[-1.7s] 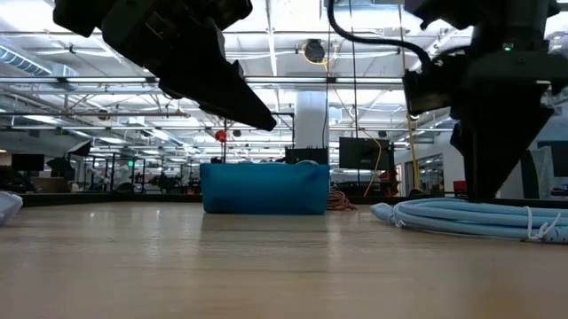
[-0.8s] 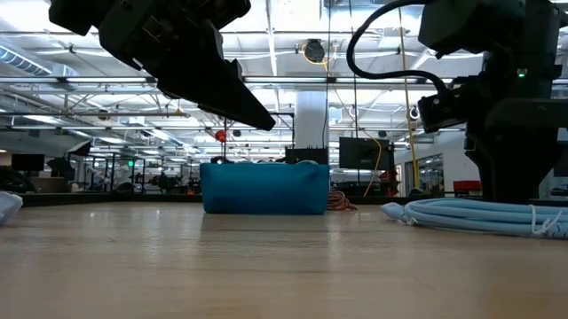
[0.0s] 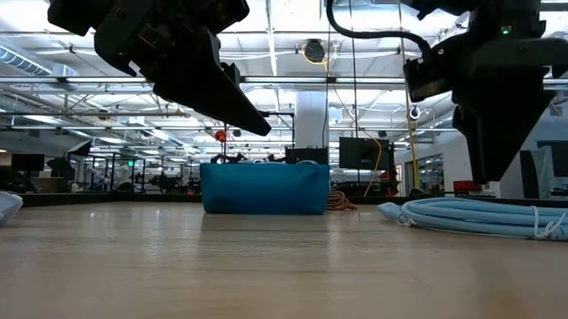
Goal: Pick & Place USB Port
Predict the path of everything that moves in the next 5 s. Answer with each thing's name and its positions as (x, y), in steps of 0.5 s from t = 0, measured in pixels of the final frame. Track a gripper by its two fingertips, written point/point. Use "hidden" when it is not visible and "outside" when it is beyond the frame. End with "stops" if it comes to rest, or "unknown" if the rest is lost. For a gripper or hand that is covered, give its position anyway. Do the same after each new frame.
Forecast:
light blue coiled cable: (488, 219) (490, 219) (492, 219) (489, 218) (445, 174) (363, 111) (320, 117) (301, 102) (288, 67) (290, 63) (293, 63)
robot's left gripper: (266, 129)/(259, 124) (266, 129)/(259, 123) (266, 129)/(259, 123) (267, 128)/(259, 123) (266, 130)/(258, 125) (260, 142)/(254, 140) (249, 151)/(248, 154) (205, 93)/(218, 90) (190, 61)/(188, 55) (238, 56)/(241, 44) (250, 73)/(251, 61)
robot's right gripper: (494, 179)/(485, 181) (477, 202)/(471, 197) (497, 231)/(491, 227) (484, 229)/(484, 228) (440, 184)/(440, 184) (356, 76)/(357, 75) (329, 99)/(330, 97) (301, 76)/(302, 74) (295, 40)/(296, 38) (295, 32)/(296, 30) (306, 45)/(307, 42)

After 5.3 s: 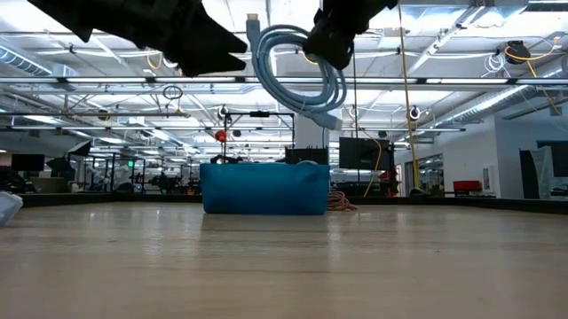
light blue coiled cable: (297, 71) (288, 75) (271, 90) (268, 97) (272, 96) (284, 102) (301, 131) (295, 141) (293, 141) (283, 146) (277, 156)
robot's left gripper: (246, 66)/(247, 49) (248, 63)/(251, 45) (249, 63)/(252, 46) (251, 58)/(251, 56) (250, 65)/(251, 62) (264, 96)/(265, 93) (281, 122)/(282, 119) (278, 136)/(280, 133) (271, 125)/(272, 124) (264, 132)/(265, 131) (259, 145)/(261, 144)
robot's right gripper: (306, 49)/(307, 47) (297, 57)/(298, 55) (280, 67)/(281, 65) (274, 50)/(280, 42) outside outside outside outside stops

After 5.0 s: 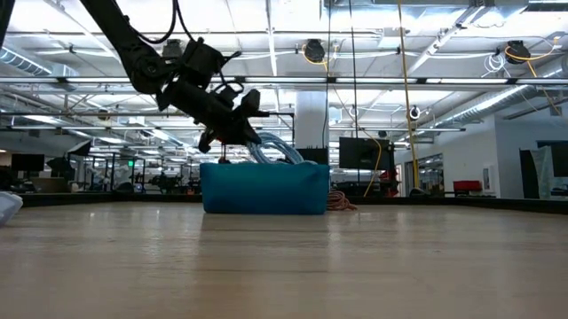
light blue coiled cable: (277, 154) (276, 164) stops
orange bundled cable: (330, 201) (330, 201) (330, 201) (330, 201) (330, 201) (330, 201) (330, 201) (330, 201) (330, 201) (327, 186) (316, 132)
robot's left gripper: (259, 144)/(261, 142) (264, 162)/(266, 161) (263, 164)/(268, 160) (254, 142)/(270, 130) (238, 63)/(246, 49) (210, 69)/(211, 61) (189, 100)/(191, 96) (190, 101)/(191, 98) (189, 101)/(191, 98) (188, 103)/(190, 100) (186, 105)/(189, 103)
robot's right gripper: outside outside outside outside (354, 62)/(365, 58) (307, 80)/(313, 79) (359, 178)/(358, 172) (335, 171)/(335, 166) (336, 197)/(337, 192) (344, 203)/(344, 202) (335, 121)/(335, 121)

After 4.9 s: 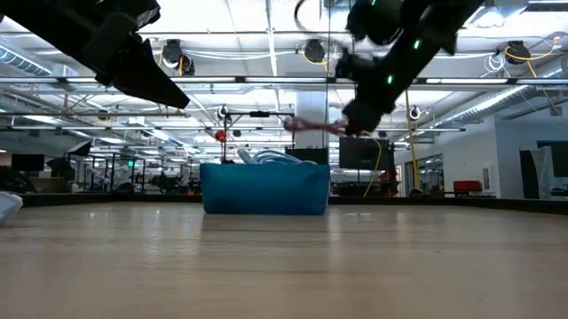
orange bundled cable: (323, 127) (288, 152) (264, 141) (258, 145) hidden hidden hidden hidden hidden hidden hidden
blue plastic bin: (264, 189) (264, 189) (250, 189) (251, 189) (251, 189) (252, 189) (255, 189) (258, 189) (267, 189) (281, 189) (282, 189)
robot's left gripper: (187, 105)/(189, 102) (186, 105)/(189, 103) (184, 109)/(187, 107) (187, 105)/(190, 102) (197, 96)/(204, 93) (176, 151)/(176, 151) (183, 180)/(184, 180) (209, 197)/(209, 197) (227, 184)/(227, 184) (223, 181)/(223, 181) (220, 152)/(220, 152)
robot's right gripper: (347, 133)/(348, 133) (326, 157)/(326, 156) (300, 148)/(301, 148) (292, 167)/(294, 165) (288, 115)/(295, 111) (332, 101)/(332, 101) (372, 171)/(372, 171) (368, 172)/(368, 172) (364, 169)/(364, 169) (364, 169)/(364, 169) (357, 179)/(357, 179)

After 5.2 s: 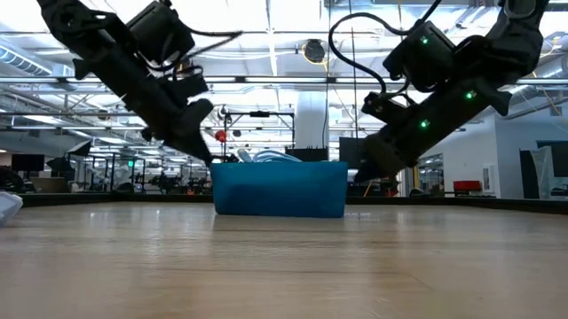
blue plastic bin: (280, 189) (280, 189) (283, 189) (285, 189) (280, 189) (280, 189) (278, 189) (275, 189) (268, 189) (260, 189) (259, 188)
robot's left gripper: (213, 158)/(213, 158) (227, 180)/(227, 180) (225, 185)/(225, 185) (225, 185)/(225, 185) (225, 184)/(225, 184) (208, 190)/(208, 190) (198, 178)/(198, 178) (195, 163)/(195, 163) (193, 156)/(193, 156) (181, 182)/(181, 182) (182, 184)/(182, 184)
robot's right gripper: (356, 178)/(356, 178) (348, 171)/(348, 171) (346, 168)/(346, 168) (345, 167)/(345, 167) (337, 180)/(337, 180) (356, 164)/(356, 164) (374, 165)/(374, 165) (363, 163)/(363, 163) (336, 185)/(336, 185) (334, 178)/(334, 178) (340, 177)/(340, 177)

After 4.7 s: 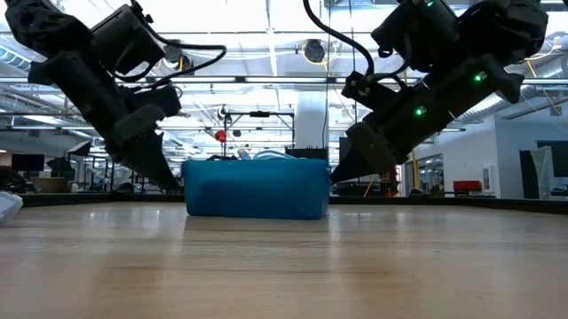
robot's left gripper: (175, 188)/(175, 188) (182, 185)/(182, 185) (189, 185)/(189, 185) (192, 183)/(192, 183) (177, 197)/(177, 197) (191, 144)/(191, 144) (149, 69)/(149, 69) (132, 103)/(132, 103) (134, 121)/(133, 120) stops
robot's right gripper: (333, 177)/(333, 177) (338, 174)/(338, 174) (336, 173)/(336, 173) (335, 173)/(335, 173) (340, 174)/(340, 174) (343, 85)/(343, 85) (420, 86)/(420, 86) (428, 97)/(428, 97) (438, 135)/(438, 135) (442, 144)/(442, 144) (442, 144)/(442, 144)

